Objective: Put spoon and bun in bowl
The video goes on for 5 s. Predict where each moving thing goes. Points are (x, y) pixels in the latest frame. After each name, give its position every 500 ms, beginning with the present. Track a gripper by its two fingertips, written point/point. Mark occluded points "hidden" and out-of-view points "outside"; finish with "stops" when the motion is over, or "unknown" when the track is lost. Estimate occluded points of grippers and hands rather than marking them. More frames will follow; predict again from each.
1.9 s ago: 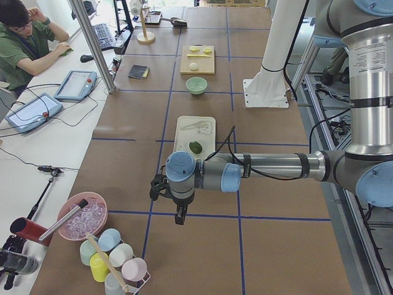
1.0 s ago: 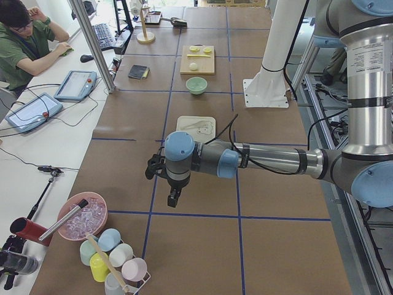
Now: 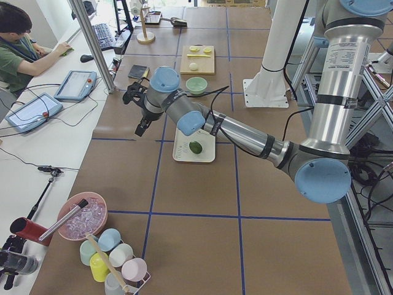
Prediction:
white spoon: hidden hidden (196, 125) (196, 125) (196, 125) (196, 123) (196, 121) (195, 109) (193, 96) (192, 86) (192, 87)
robot's left gripper: (140, 133)/(151, 117) (157, 117)/(164, 103) (175, 122)/(177, 109) (184, 128)/(183, 120) (188, 130)/(187, 123) (188, 130)/(188, 125) (187, 125)/(187, 123) (185, 114)/(185, 112) (185, 95)/(183, 93) (191, 87)/(190, 85) (195, 88)/(191, 81)

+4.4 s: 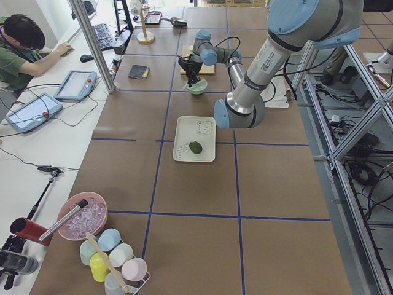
robot's left gripper: (190, 87)/(189, 86) (195, 88)/(191, 82) (191, 90)/(191, 80) (173, 100)/(180, 90) (148, 131)/(162, 121) (160, 186)/(169, 166) (179, 208)/(184, 186) stops
robot's right gripper: (192, 4)/outside (192, 4)/outside (192, 2)/outside (191, 2)/outside (190, 11)/(185, 7) (187, 24)/(183, 20) (191, 44)/(188, 39) (194, 62)/(191, 55) (195, 67)/(192, 60) (195, 66)/(194, 65) (193, 68)/(193, 68)

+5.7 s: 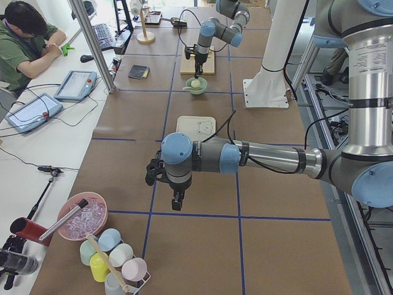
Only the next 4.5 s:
robot's right gripper: (195, 78)/(195, 77) (195, 78)/(193, 72) (181, 59)/(178, 52) (175, 28)/(171, 22) (189, 10)/(188, 6) (199, 7)/(198, 2) stops

